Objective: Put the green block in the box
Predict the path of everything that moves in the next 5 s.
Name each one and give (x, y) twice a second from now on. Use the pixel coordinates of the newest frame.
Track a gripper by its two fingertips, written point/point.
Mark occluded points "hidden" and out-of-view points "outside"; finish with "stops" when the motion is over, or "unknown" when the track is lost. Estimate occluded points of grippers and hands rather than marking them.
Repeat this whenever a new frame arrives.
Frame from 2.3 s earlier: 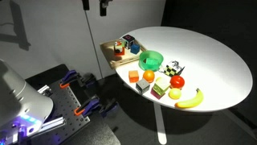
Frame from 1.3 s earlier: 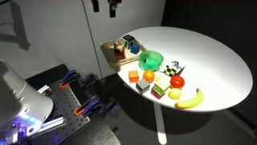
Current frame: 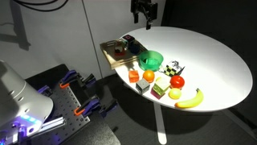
gripper: (148, 30)/(137, 24) (152, 35)/(141, 29) (152, 35)/(141, 29) (155, 41)/(145, 34) (156, 50)/(147, 43) (156, 55)/(147, 48) (155, 57)/(147, 50) (155, 59)/(146, 52) (157, 59)/(147, 53) (157, 60)/(147, 55) (156, 63)/(147, 57)

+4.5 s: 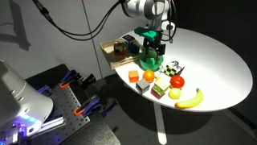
green block: (152, 62) (152, 62) (152, 62) (152, 63) (152, 63) (154, 59) (154, 50) (150, 42) (148, 41) (147, 41) (142, 41)
gripper: (157, 60)/(147, 55) (156, 63)/(147, 57) (156, 64)/(146, 58) (154, 65)/(147, 61) (154, 64)/(148, 61) (156, 60)/(150, 57) (156, 49)/(150, 46) (150, 41)/(145, 38) (149, 41)/(143, 37) (148, 41)/(143, 37) (143, 40)/(137, 37)

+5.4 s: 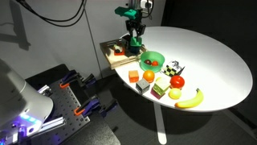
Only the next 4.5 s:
green block: (136, 41) (133, 47) (129, 52) (127, 53) stops
gripper: (137, 41)/(132, 38) (131, 42)/(125, 39) (129, 44)/(122, 40) (131, 41)/(122, 37) (130, 38)/(121, 34) (127, 36)/(117, 31) (124, 31)/(114, 27) (123, 25)/(113, 21) (123, 21)/(113, 18) (126, 20)/(116, 16)

